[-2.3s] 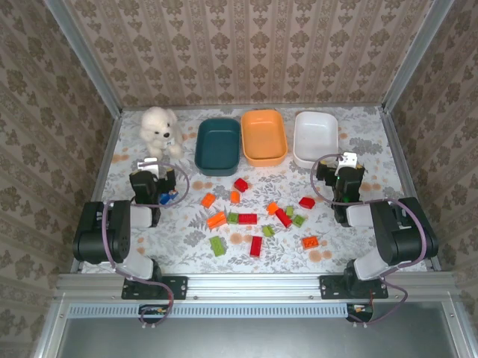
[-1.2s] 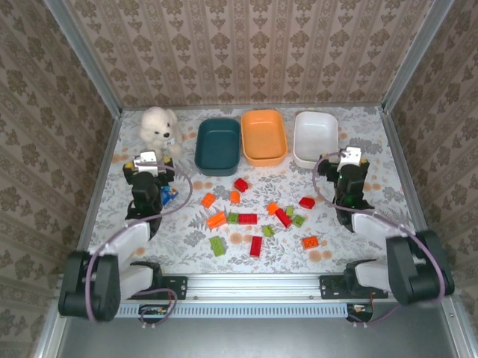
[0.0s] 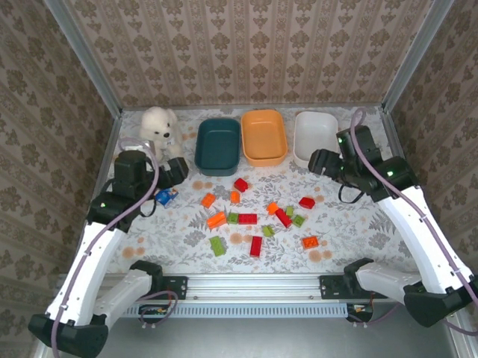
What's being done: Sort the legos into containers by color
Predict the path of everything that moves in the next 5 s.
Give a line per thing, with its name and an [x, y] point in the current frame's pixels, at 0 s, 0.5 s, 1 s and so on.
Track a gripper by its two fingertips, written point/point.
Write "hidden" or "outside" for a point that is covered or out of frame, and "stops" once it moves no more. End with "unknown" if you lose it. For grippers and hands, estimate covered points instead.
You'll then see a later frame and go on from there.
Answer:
small red lego brick: [307, 202] [307, 202] [307, 203] [307, 189] [307, 164] [310, 143] [313, 147] stops
robot's left gripper: [154, 171]/[181, 163] [201, 187]/[226, 185] [211, 186]/[235, 184] [212, 186]/[236, 185] [211, 185]/[235, 184] [211, 183]/[236, 180] [201, 185]/[225, 179] [185, 199]/[205, 189] [189, 209]/[207, 193] [199, 207]/[213, 191] [204, 203]/[211, 194]
robot's right gripper: [316, 162]/[343, 171] [305, 199]/[325, 209] [304, 198]/[315, 207] [305, 199]/[310, 203] [309, 165]/[313, 168] [311, 142]/[315, 145] [312, 139]/[319, 145] [296, 123]/[307, 129] [262, 195]/[281, 194] stops

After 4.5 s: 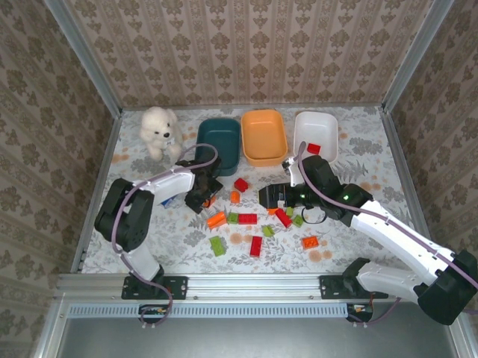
orange lego brick: [208, 200] [209, 200] [211, 162] [215, 151] [215, 152] stops
robot's left gripper: [200, 207]/[213, 192] [203, 203]/[210, 195] [202, 160]/[211, 154] [209, 152]/[218, 147] [207, 154]/[223, 148] [192, 137]/[212, 129] [207, 190]/[226, 190] [209, 198]/[226, 201] [208, 199]/[226, 202] [209, 197]/[227, 200] [200, 163]/[219, 158]
robot's right gripper: [260, 196]/[281, 193] [260, 196]/[281, 193] [263, 188]/[285, 187] [265, 180]/[288, 181] [282, 186]/[307, 191] [294, 193]/[316, 199] [308, 211]/[323, 220] [298, 212]/[312, 223] [294, 215]/[304, 223] [294, 204]/[301, 208] [259, 145]/[267, 148]

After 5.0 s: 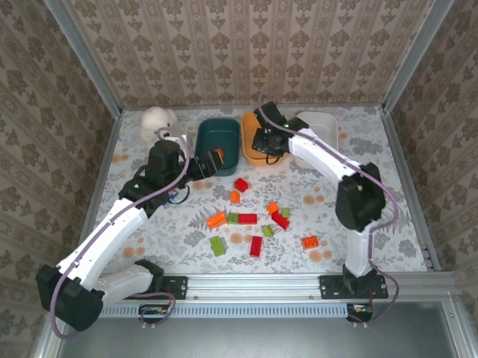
orange studded lego brick: [310, 242] [310, 242] [310, 242] [310, 242] [310, 242] hidden hidden hidden hidden [232, 143] [226, 149]
robot's left gripper: [200, 163]/[219, 158] [198, 162]/[216, 157] [193, 180]/[211, 173] [192, 201]/[210, 193] [241, 205]/[259, 211] [302, 228]/[311, 245] [305, 232]/[313, 251] [307, 233]/[312, 244] [305, 222]/[309, 229] [250, 145]/[257, 147] [220, 147]/[227, 147]
robot's right gripper: [260, 146]/[267, 148] [260, 141]/[267, 144] [256, 136]/[271, 143] [254, 143]/[272, 144] [297, 188]/[315, 192] [336, 168]/[355, 177] [339, 168]/[358, 176] [337, 169]/[356, 178] [329, 168]/[350, 176] [295, 148]/[315, 154] [277, 146]/[295, 155]

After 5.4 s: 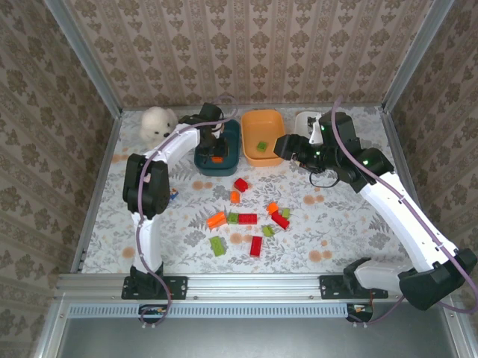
long green lego brick: [217, 245] [217, 245] [217, 245] [217, 245] [217, 245] [218, 247] [227, 214] [248, 169] [258, 150] [254, 152] [254, 153]
robot's left gripper: [215, 155]/[222, 155] [211, 166]/[218, 167] [211, 157]/[225, 160] [184, 151]/[205, 147] [140, 216]/[158, 206] [131, 228]/[151, 220] [146, 225]/[165, 220] [189, 199]/[205, 193] [198, 188]/[215, 184] stops
robot's right gripper: [276, 148]/[293, 157] [275, 149]/[292, 158] [275, 151]/[292, 160] [248, 186]/[267, 184] [207, 249]/[226, 237] [213, 252]/[227, 245] [218, 238]/[225, 235] [258, 150]/[265, 150] [252, 150]/[258, 151] [249, 150]/[260, 151] [252, 129]/[264, 130]

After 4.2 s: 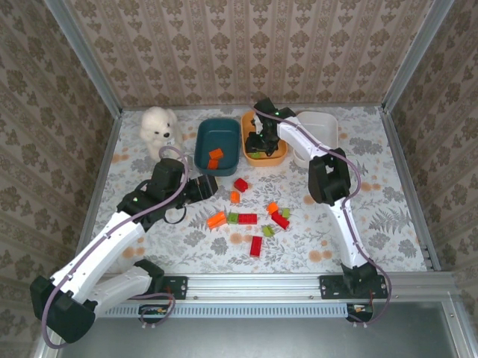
small orange lego brick: [273, 208] [273, 208] [273, 208] [273, 208] [273, 208] [273, 208] [265, 200] [243, 175] [225, 155] [224, 158] [224, 160]
robot's left gripper: [198, 188]/[214, 183] [199, 188]/[215, 182] [207, 192]/[224, 191] [250, 194]/[268, 194] [262, 210]/[280, 204] [266, 212]/[277, 208] [264, 204]/[271, 201] [216, 149]/[222, 147] [221, 156]/[226, 155] [218, 163]/[228, 160] [207, 152]/[222, 147]
robot's right gripper: [250, 152]/[258, 152] [249, 143]/[260, 144] [254, 150]/[267, 150] [300, 201]/[313, 203] [307, 207]/[321, 210] [309, 209]/[323, 212] [308, 209]/[322, 212] [285, 199]/[299, 200] [268, 186]/[281, 188] [268, 182]/[280, 184] [253, 183]/[267, 181]

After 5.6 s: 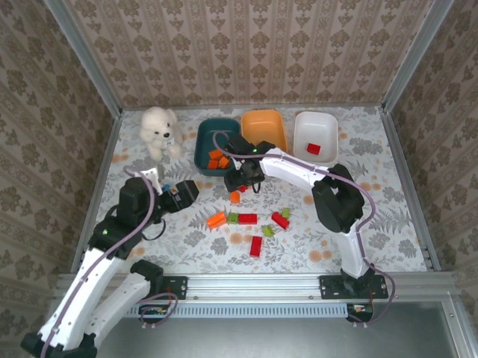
small red lego brick: [240, 185] [241, 186] [242, 186] hidden [305, 150] [304, 153] [303, 155] hidden [303, 155] stops
robot's left gripper: [172, 193]/[195, 185] [171, 196]/[193, 187] [174, 196]/[196, 187] [195, 189]/[217, 182] [217, 179]/[239, 175] [218, 177]/[240, 174] [217, 176]/[241, 174] [220, 178]/[243, 181] [237, 194]/[256, 196] [258, 200]/[275, 200] [279, 206]/[291, 210]
robot's right gripper: [232, 186]/[249, 180] [236, 187]/[248, 181] [239, 185]/[246, 182] [277, 155]/[285, 153] [301, 147]/[308, 148] [301, 153]/[308, 154] [300, 140]/[312, 142] [300, 135]/[315, 137] [301, 198]/[315, 201] [301, 203]/[315, 206] [325, 188]/[339, 190]

